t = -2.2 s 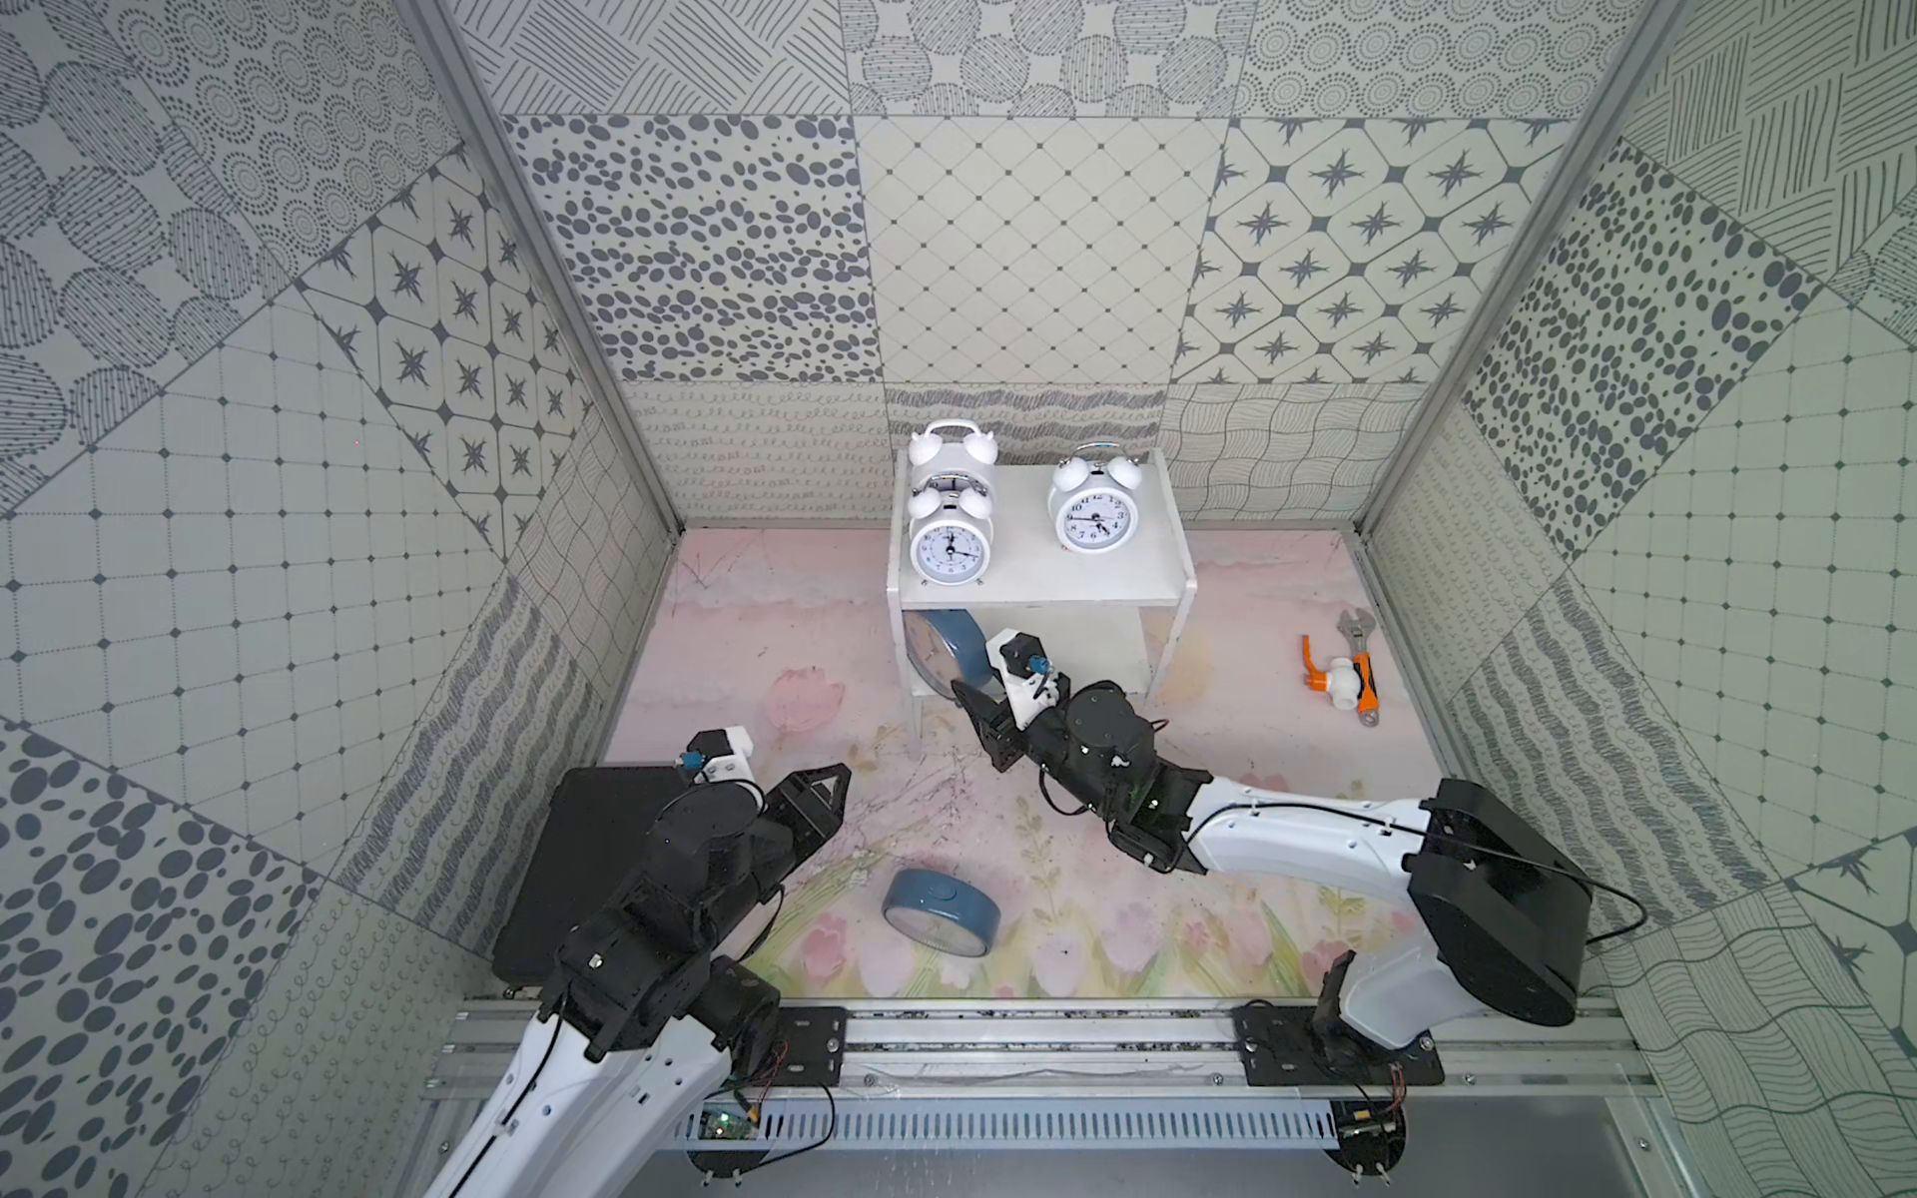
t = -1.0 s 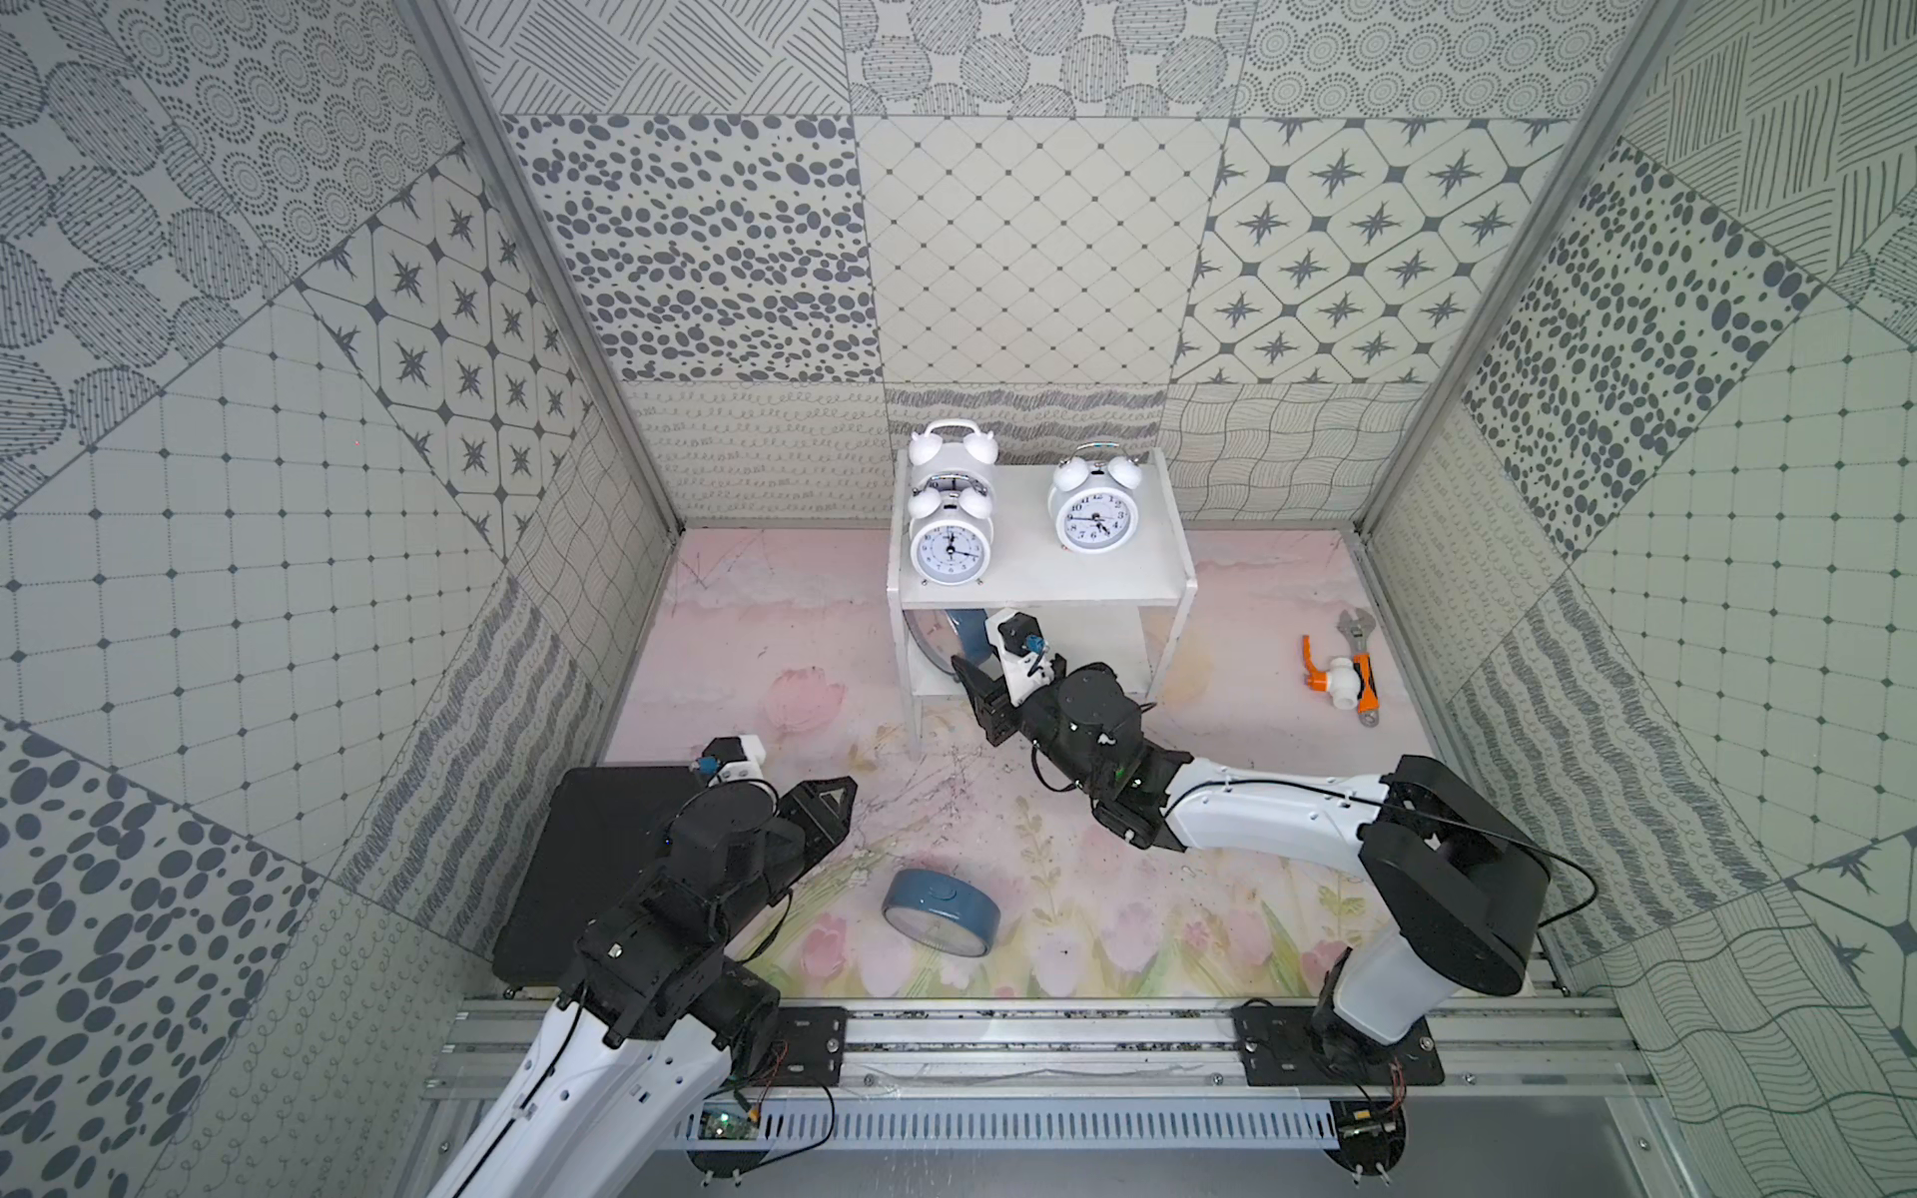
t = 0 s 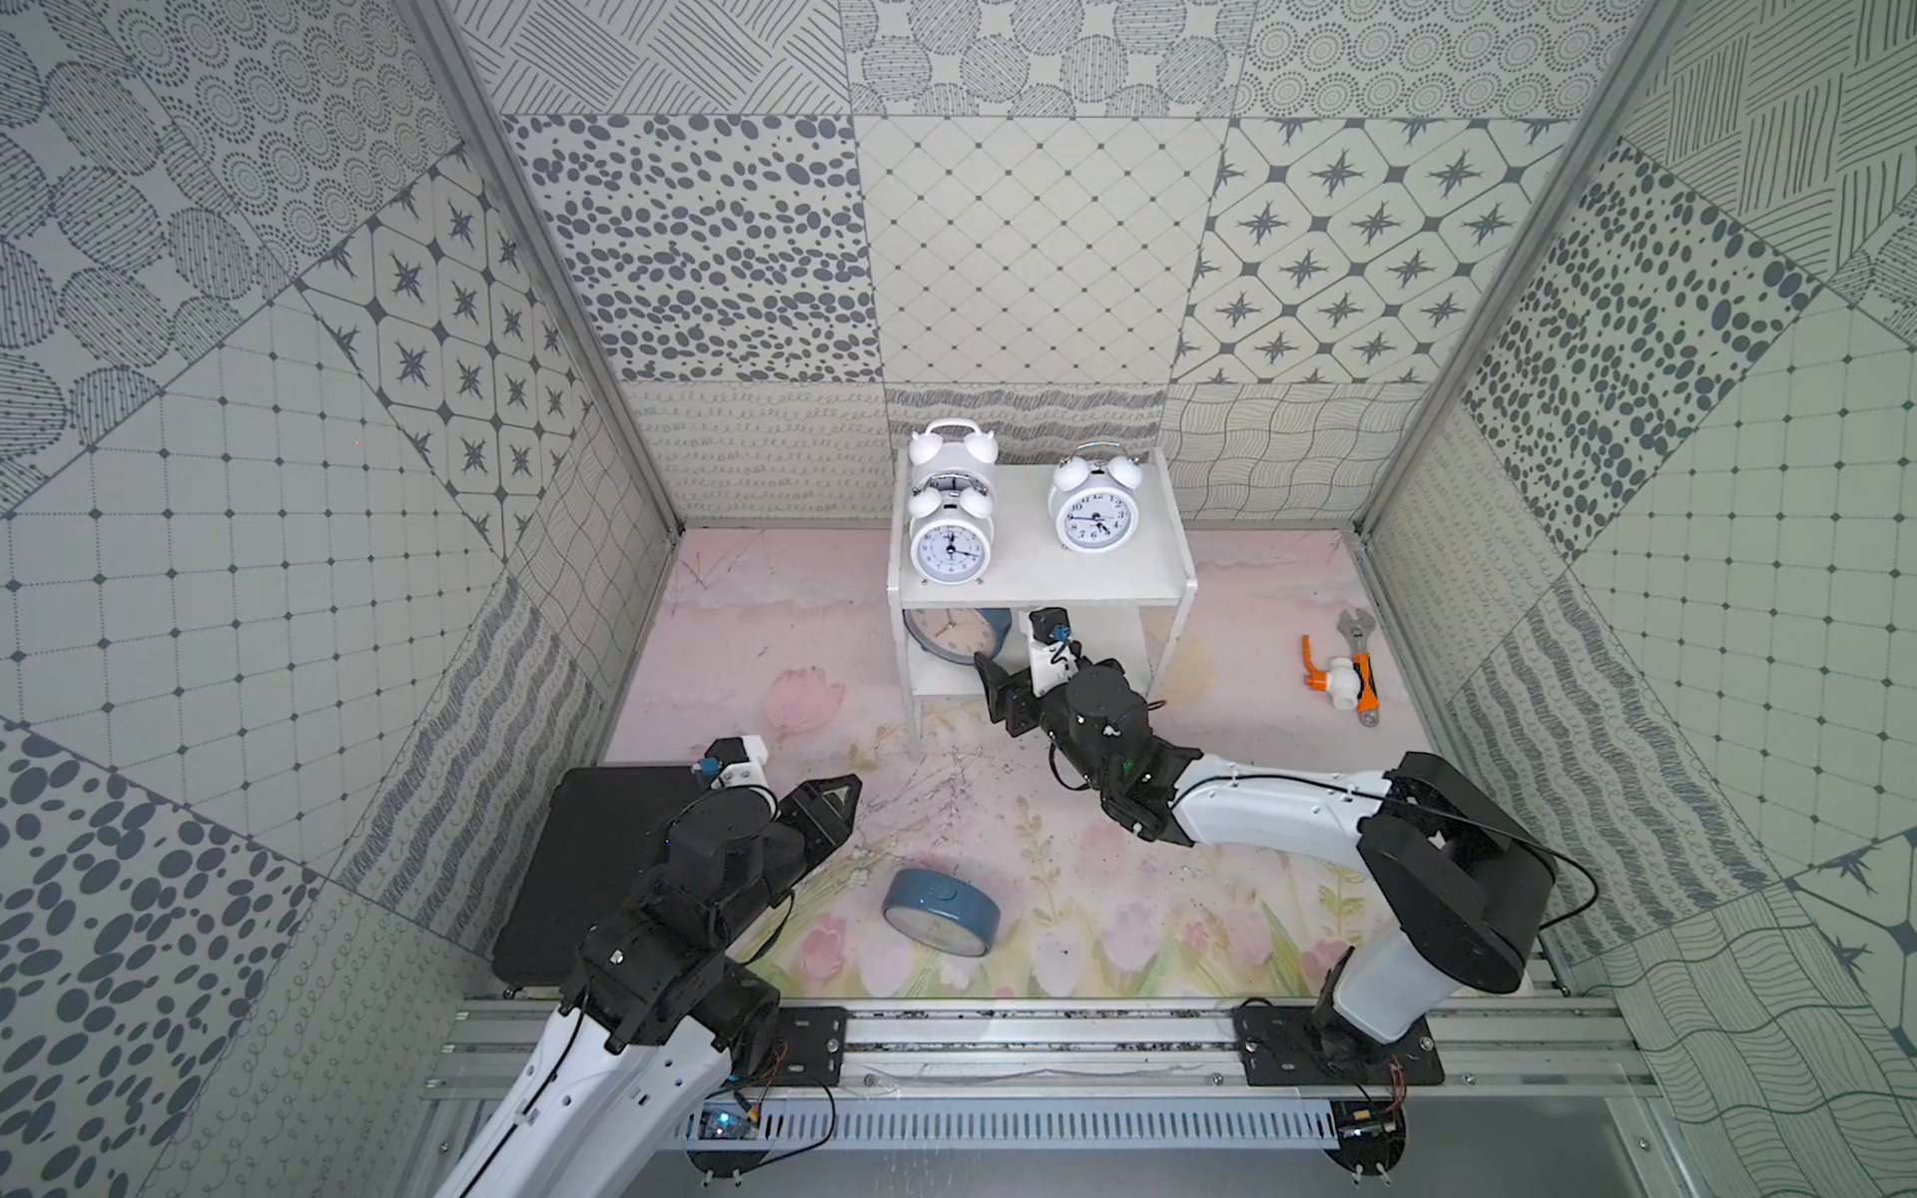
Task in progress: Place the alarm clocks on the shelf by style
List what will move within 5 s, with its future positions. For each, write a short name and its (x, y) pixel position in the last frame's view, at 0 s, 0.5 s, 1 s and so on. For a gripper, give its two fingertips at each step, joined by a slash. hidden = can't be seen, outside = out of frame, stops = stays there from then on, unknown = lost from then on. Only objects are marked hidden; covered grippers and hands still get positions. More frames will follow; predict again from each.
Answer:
blue round alarm clock: (940, 910) (940, 910) (940, 910) (940, 910) (940, 910) (937, 910) (935, 907) (974, 885) (1021, 821) (1004, 828) (993, 823)
robot's left gripper: (839, 798)/(857, 780) (839, 797)/(857, 780) (834, 801)/(859, 778) (851, 815)/(883, 782) (857, 821)/(889, 785) (864, 834)/(897, 798) (866, 836)/(899, 800) (867, 830)/(902, 793) (934, 789)/(953, 760) (963, 777)/(968, 760) (975, 787)/(974, 780)
robot's right gripper: (979, 653)/(1030, 633) (994, 648)/(1045, 632) (1010, 676)/(1065, 653) (1000, 903)/(1038, 847) (966, 948)/(1003, 888) (955, 940)/(989, 890) (950, 926)/(974, 895) (994, 895)/(1019, 869) (1078, 812)/(1091, 801) (1049, 829)/(1057, 825) (1045, 816)/(1049, 814)

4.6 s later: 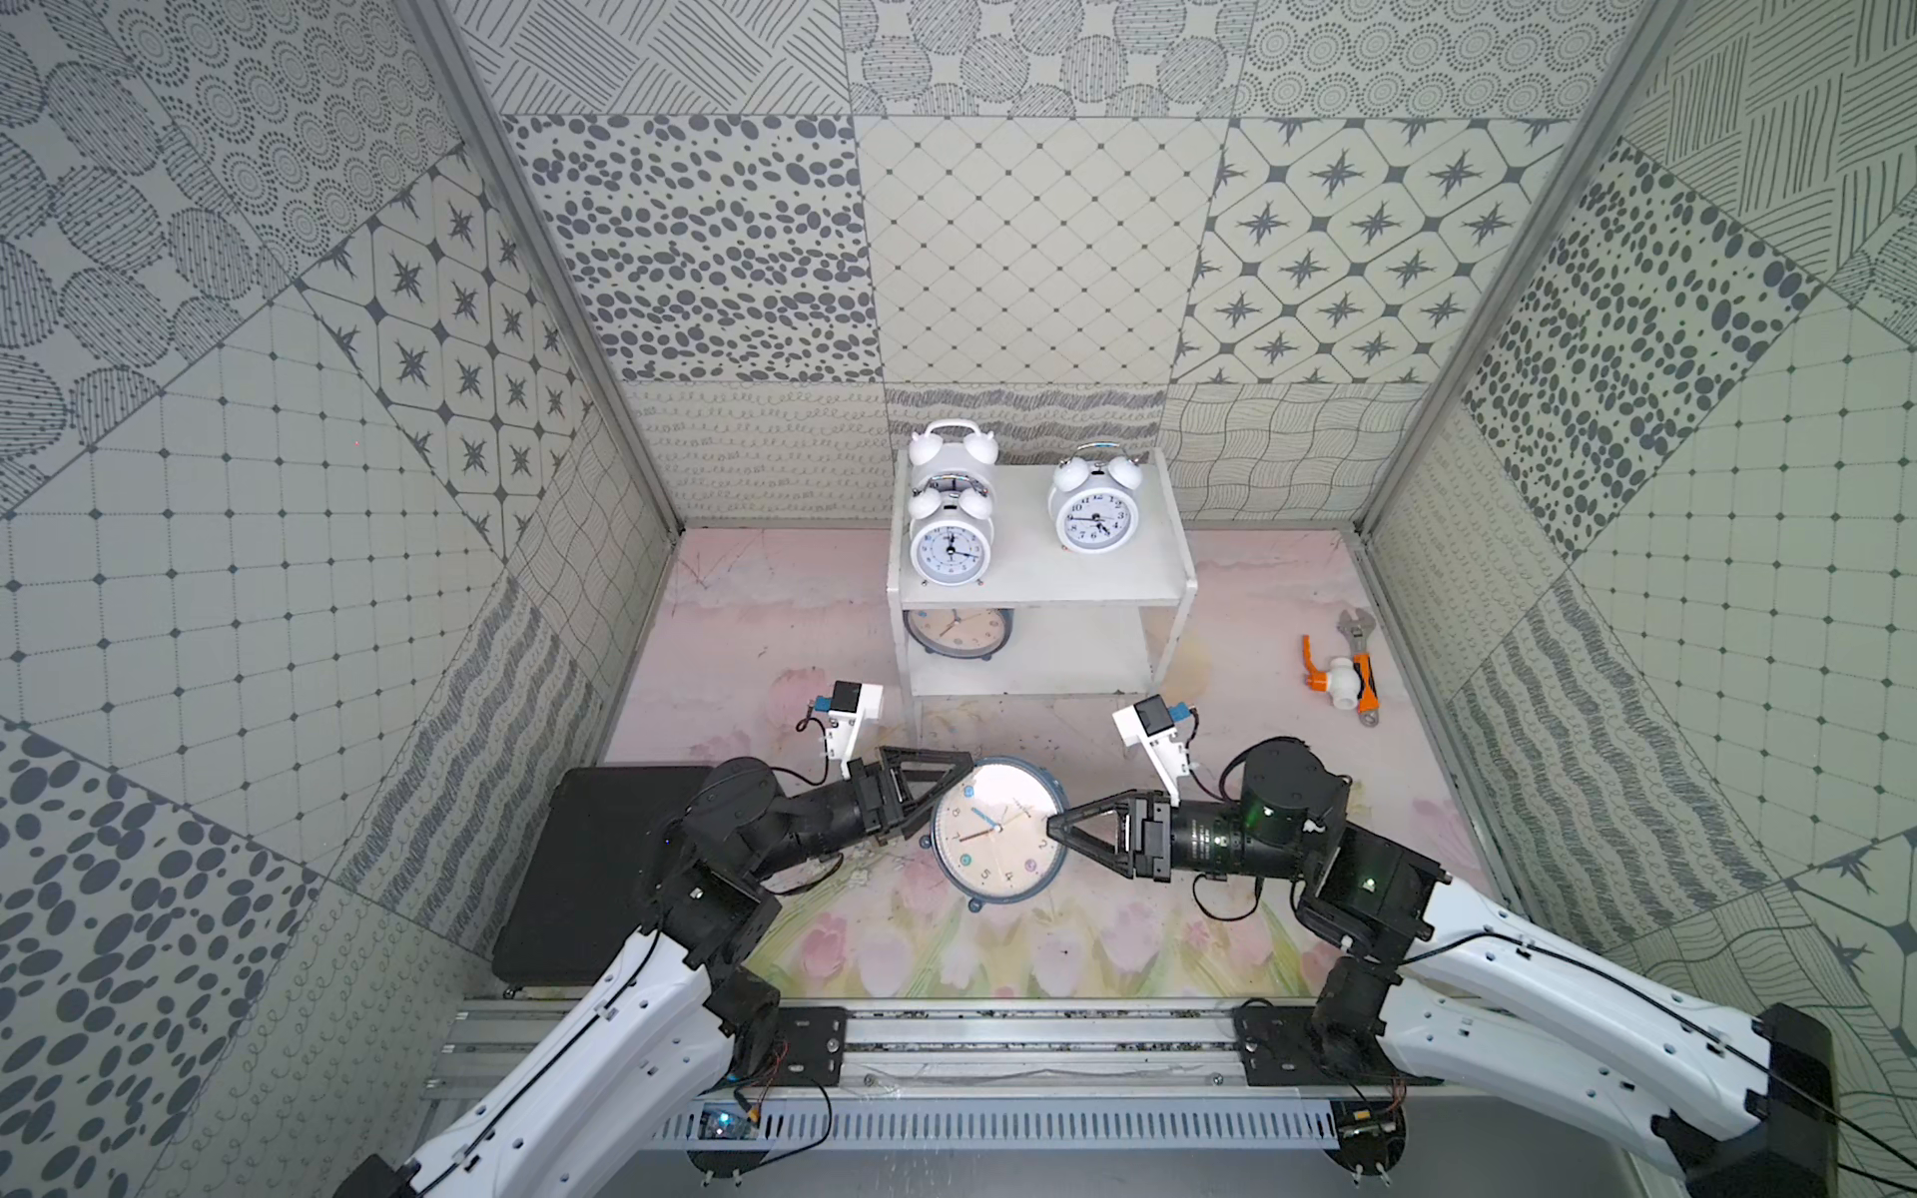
blue round alarm clock: (997, 833) (991, 821) (987, 813) (967, 793) (962, 786) (976, 784) (991, 775) (991, 778) (997, 774) (1070, 745) (1084, 690)
robot's left gripper: (966, 779)/(970, 763) (973, 788)/(973, 781) (962, 782)/(962, 776) (936, 769)/(933, 760) (931, 764)/(927, 755) (940, 773)/(934, 761) (950, 777)/(949, 771) (950, 781)/(949, 775) (952, 777)/(950, 772) (906, 757)/(921, 740) (867, 808)/(892, 784)
robot's right gripper: (1049, 827)/(1056, 822) (1044, 815)/(1048, 813) (1019, 804)/(1031, 805) (1006, 825)/(1022, 820) (1005, 805)/(1013, 806) (1041, 777)/(1047, 780) (1046, 784)/(1052, 787) (1032, 801)/(1043, 804) (1034, 799)/(1040, 801) (1108, 772)/(1129, 760) (1095, 725)/(1129, 708)

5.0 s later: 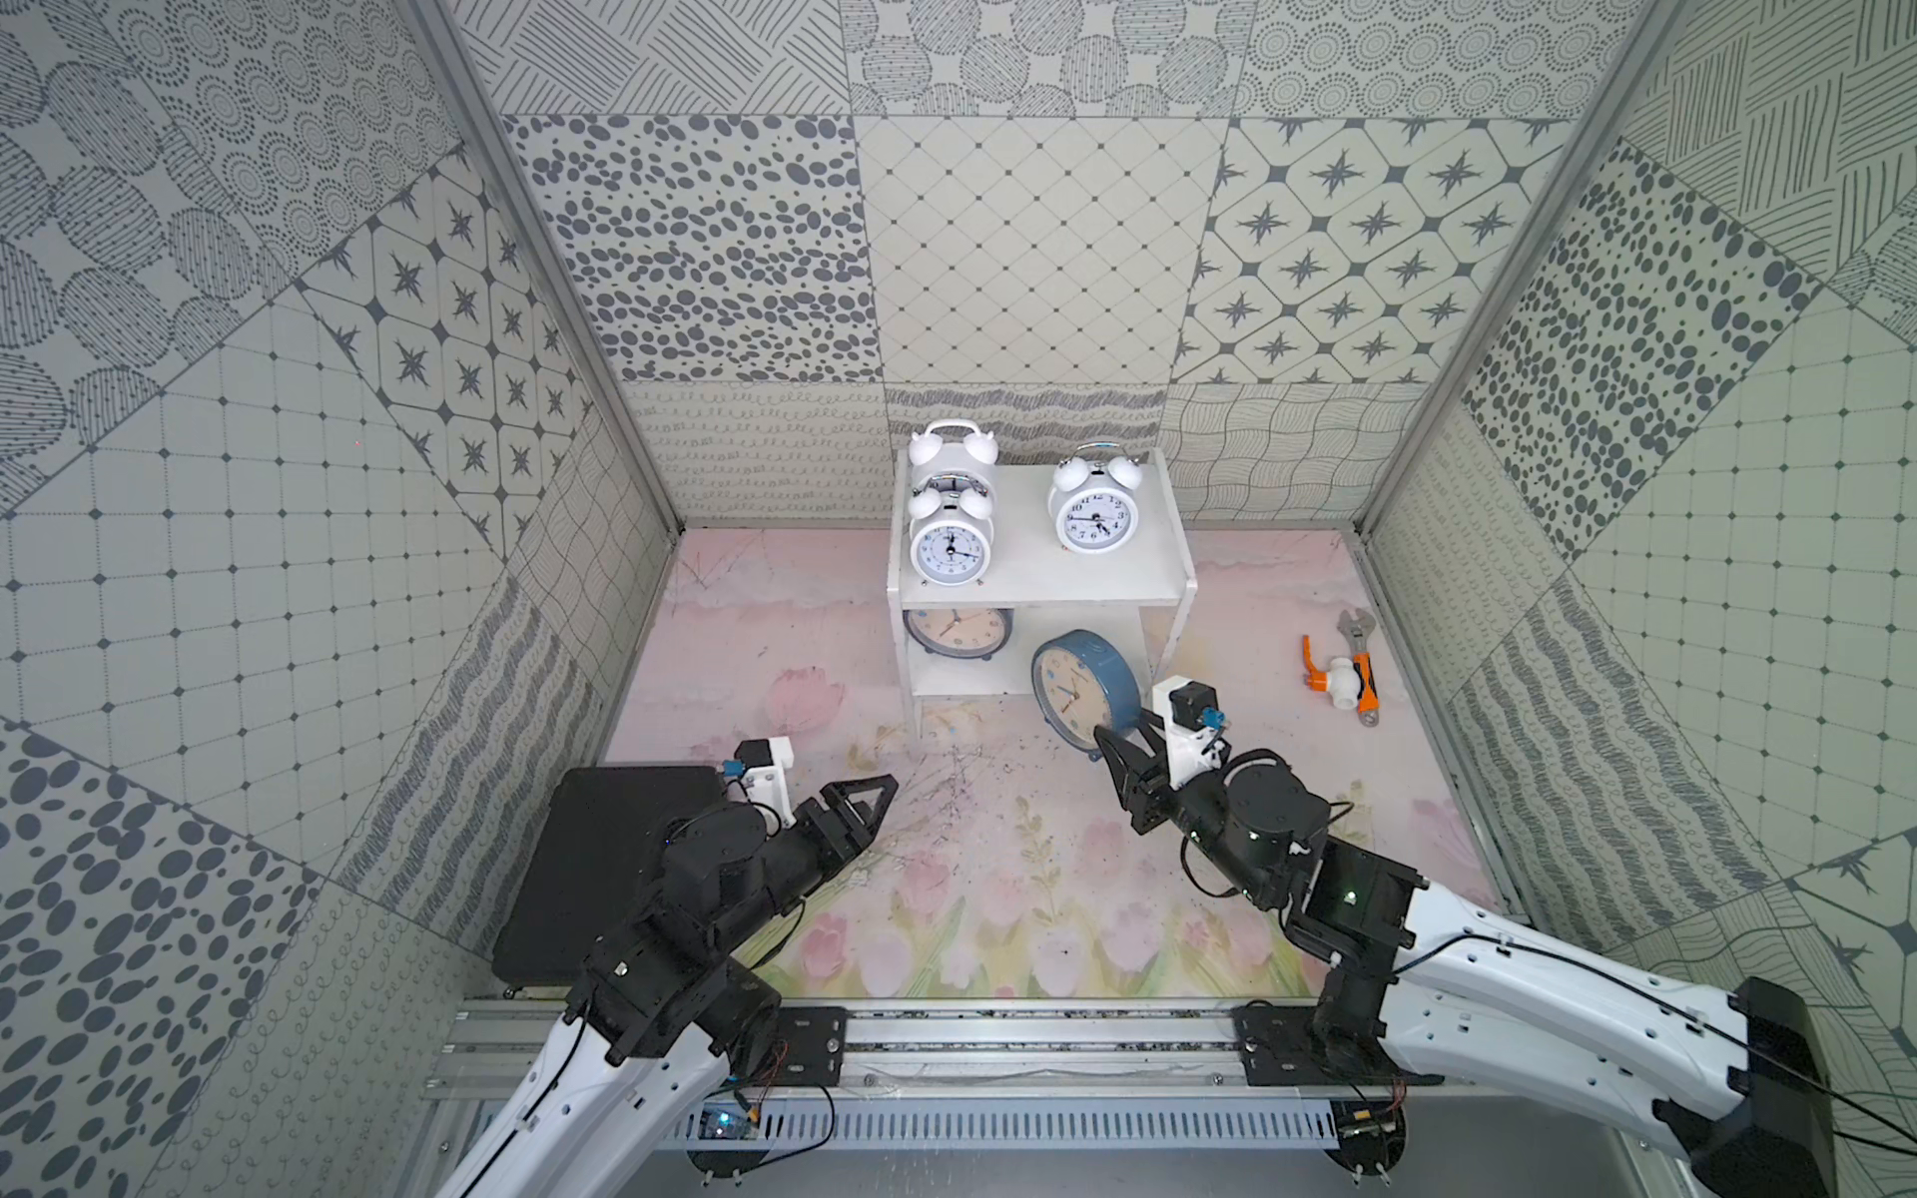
blue round alarm clock: (1084, 692) (1074, 669) (1068, 655) (1066, 650) (1066, 645) stops
robot's right gripper: (1098, 728)/(1131, 711) (1078, 703)/(1112, 688) (1075, 685)/(1109, 672) (1072, 675)/(1105, 663) (1071, 669)/(1104, 659) (1062, 679)/(1105, 665) (1078, 673)/(1126, 661) (1095, 676)/(1147, 668) (1103, 701)/(1124, 693) (1067, 707)/(1087, 697) (1085, 681)/(1109, 673)

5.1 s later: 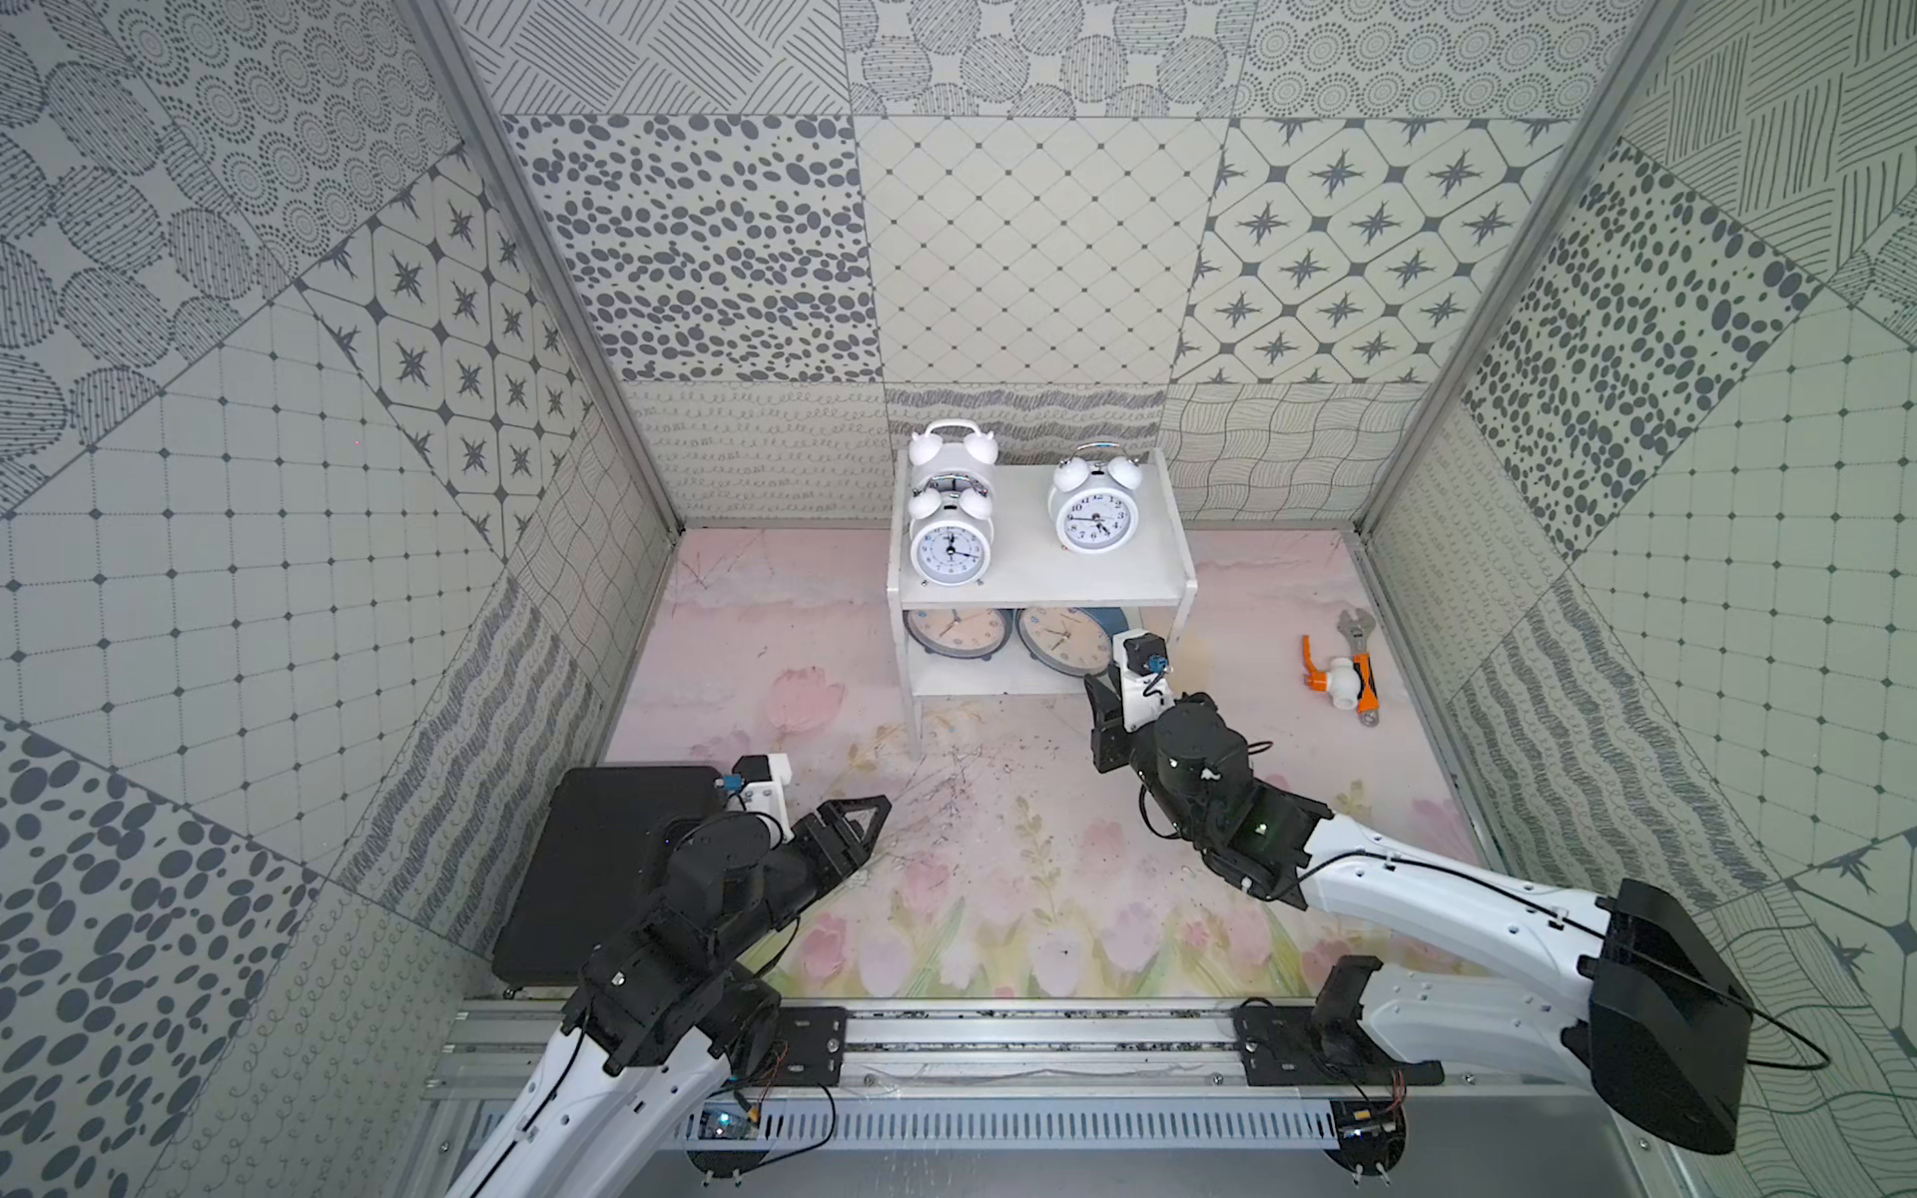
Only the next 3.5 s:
robot's left gripper: (861, 825)/(887, 803) (860, 826)/(887, 803) (825, 813)/(872, 777) (715, 625)/(800, 579) (681, 754)/(758, 726) (682, 755)/(754, 721) (726, 705)/(798, 686) (746, 700)/(818, 689)
robot's right gripper: (1088, 677)/(1112, 669) (1099, 667)/(1125, 661) (1145, 691)/(1196, 673) (1282, 566)/(1367, 575) (1299, 743)/(1379, 778) (1302, 718)/(1379, 749) (1236, 666)/(1305, 673) (1223, 679)/(1292, 682)

